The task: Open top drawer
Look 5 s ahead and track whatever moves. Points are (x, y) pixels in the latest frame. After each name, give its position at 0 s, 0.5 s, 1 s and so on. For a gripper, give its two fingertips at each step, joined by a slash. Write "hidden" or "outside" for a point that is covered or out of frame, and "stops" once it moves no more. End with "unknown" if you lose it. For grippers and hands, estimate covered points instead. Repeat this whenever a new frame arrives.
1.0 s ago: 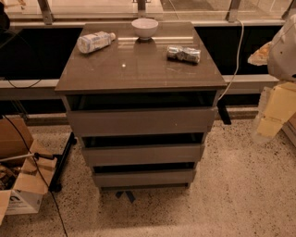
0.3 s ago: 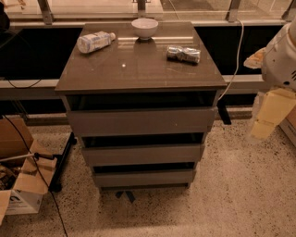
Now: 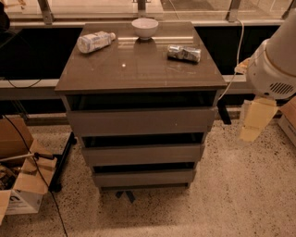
robot gripper: (235, 69)/(244, 143) (229, 71)/(233, 143) (210, 74)/(212, 141) (196, 78)/(192, 139) (192, 85)/(185, 140) (191, 92)/(182, 141) (188, 97)/(177, 140) (187, 101)/(176, 141) (186, 104)/(175, 142) (186, 108)/(176, 144) (185, 111)/(177, 146)

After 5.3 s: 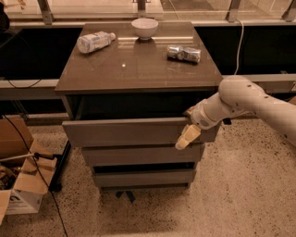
grey top drawer: (142, 120) (142, 121) (142, 122) (142, 123) (142, 126) (142, 127) (142, 127) (142, 128) (143, 132) (143, 139) (143, 146)
robot gripper: (184, 113)/(178, 148) (185, 115)/(179, 146) (186, 117)/(180, 145) (186, 121)/(183, 140) (185, 126)/(184, 140) (184, 128)/(183, 142) (180, 128)/(182, 154) (185, 130)/(196, 163) (191, 138)/(202, 171) (196, 151)/(203, 175) (198, 162)/(202, 179)

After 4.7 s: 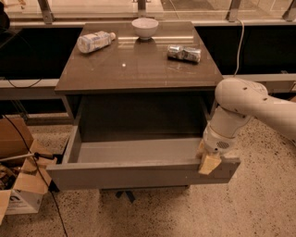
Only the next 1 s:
robot gripper: (197, 156)/(202, 173) (199, 161)/(202, 184) (201, 161)/(202, 199)

